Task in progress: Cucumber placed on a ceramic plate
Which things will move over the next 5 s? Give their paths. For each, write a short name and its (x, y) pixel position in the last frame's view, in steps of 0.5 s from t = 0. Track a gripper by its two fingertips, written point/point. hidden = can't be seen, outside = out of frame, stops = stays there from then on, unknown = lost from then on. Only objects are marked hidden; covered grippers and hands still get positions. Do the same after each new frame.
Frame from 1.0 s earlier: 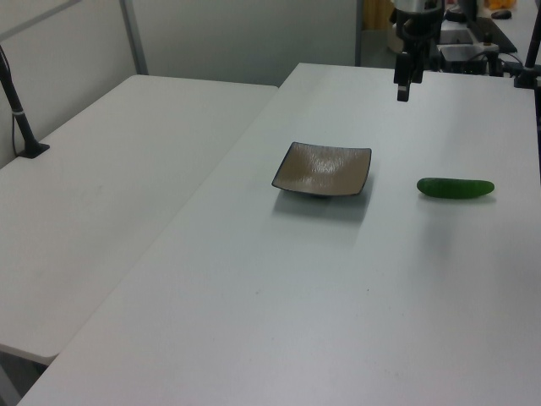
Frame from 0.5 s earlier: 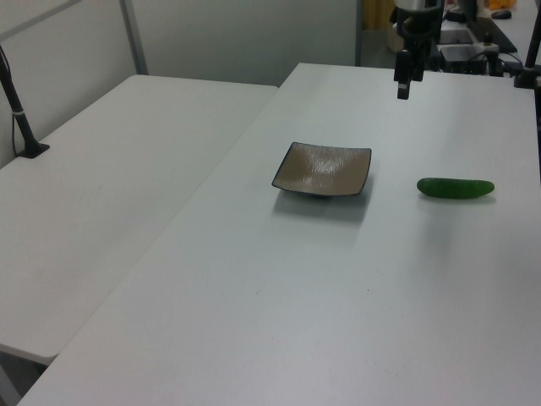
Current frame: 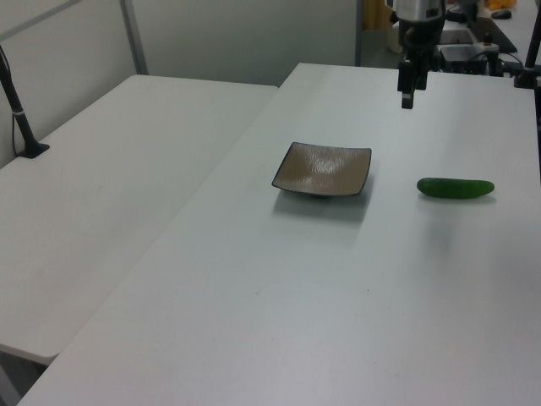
green cucumber: (455, 189) (455, 189) (455, 189) (455, 189) (455, 189) (454, 187) (445, 176) (417, 150) (386, 138) (349, 151) (327, 170)
gripper: (424, 94)/(413, 111) (445, 128)/(439, 148) (449, 144)/(444, 165) (458, 164)/(455, 186) (455, 175)/(453, 197) (456, 185)/(455, 197) (450, 176)/(449, 186) (416, 144)/(412, 151) (388, 134)/(382, 139) (349, 151)/(340, 156) (349, 149)/(331, 159)

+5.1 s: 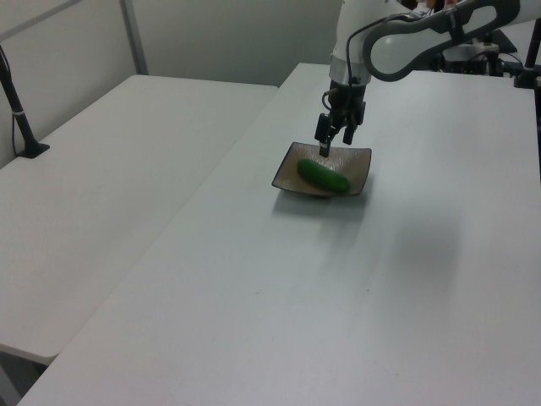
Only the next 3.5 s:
gripper: (350, 145)/(329, 157) (364, 131)/(343, 144) (399, 89)/(383, 102) (409, 92)/(395, 107) (411, 93)/(397, 109) (411, 91)/(398, 106) (411, 90)/(398, 105) (413, 83)/(400, 98)

